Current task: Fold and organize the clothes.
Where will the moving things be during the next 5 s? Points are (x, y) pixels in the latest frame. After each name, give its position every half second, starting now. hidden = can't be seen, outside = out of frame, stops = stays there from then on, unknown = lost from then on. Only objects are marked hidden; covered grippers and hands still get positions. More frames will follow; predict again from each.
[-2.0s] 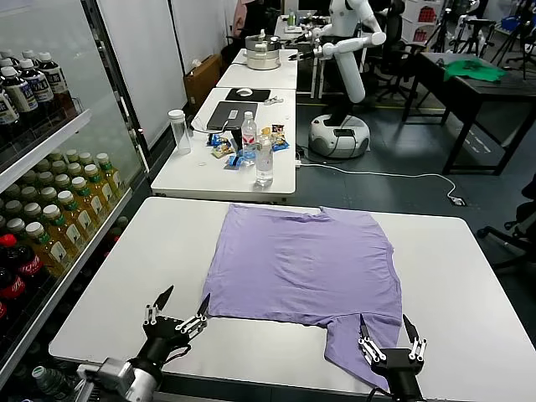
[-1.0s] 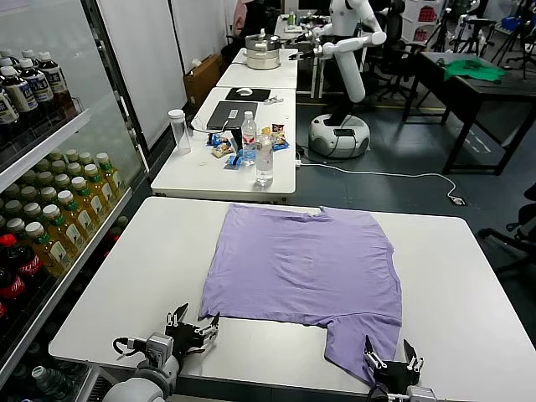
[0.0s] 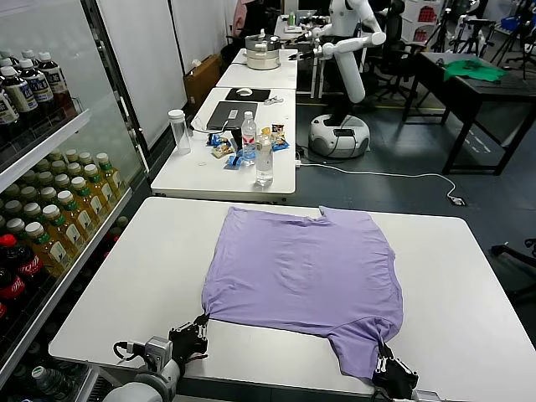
purple T-shirt: (307, 279) (312, 290) (312, 289) (311, 280) (311, 271) (311, 270) (312, 270) (313, 271) (314, 275) (318, 290) (322, 310)
robot's left gripper: (206, 319) (201, 329) (204, 325) (208, 298) (214, 284) (215, 283) (224, 296) (227, 298) (227, 302) (225, 315) (221, 342)
robot's right gripper: (389, 350) (412, 350) (415, 327) (410, 295) (402, 278) (405, 273) (404, 297) (395, 314) (396, 326) (406, 349) (421, 364)

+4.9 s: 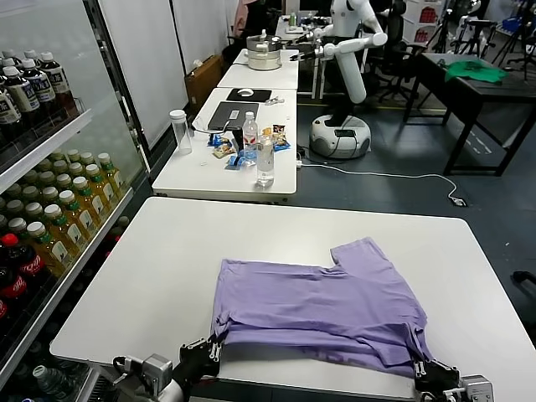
purple T-shirt: (322, 309) (322, 315) (322, 317) (322, 317) (322, 317) (323, 315) (323, 317) (323, 319) (323, 325) (323, 328) (324, 330)
robot's left gripper: (222, 338) (221, 343) (220, 303) (224, 272) (227, 268) (231, 273) (232, 273) (233, 279) (233, 295) (227, 302) (229, 300)
robot's right gripper: (420, 364) (420, 337) (409, 290) (380, 254) (368, 248) (369, 250) (375, 247) (397, 261) (416, 285) (415, 294) (412, 296)

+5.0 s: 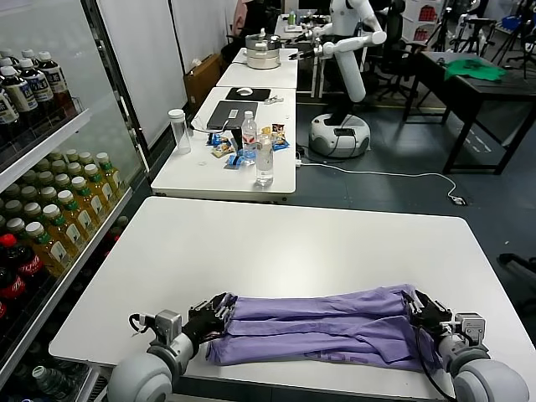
purple T-shirt: (324, 330) (324, 330) (324, 330) (317, 326) (267, 315) (229, 307) (240, 308) (252, 310) (260, 311) stops
robot's left gripper: (229, 300) (225, 307) (223, 319) (217, 315) (146, 285) (166, 264) (250, 274) (281, 277) (253, 279) (219, 292) (217, 301)

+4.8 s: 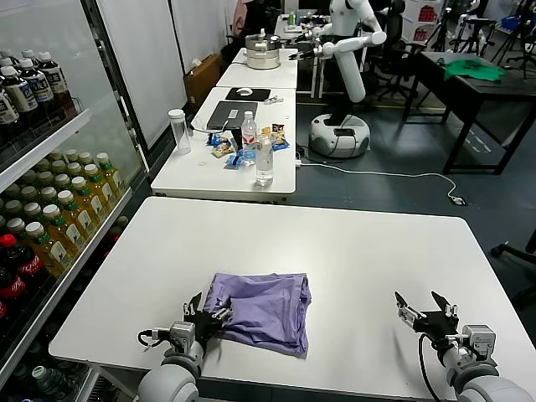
purple T-shirt: (259, 311) (255, 309) (238, 302) (166, 271) (194, 280) (223, 290) (245, 297) (245, 297) (254, 294) (269, 290) (324, 268)
robot's left gripper: (216, 299) (222, 301) (206, 287) (139, 244) (208, 257) (276, 286) (277, 287) (207, 285) (186, 286) stops
robot's right gripper: (417, 298) (420, 296) (421, 296) (415, 294) (408, 290) (402, 285) (372, 282) (309, 296) (294, 300) (318, 286) (370, 252)

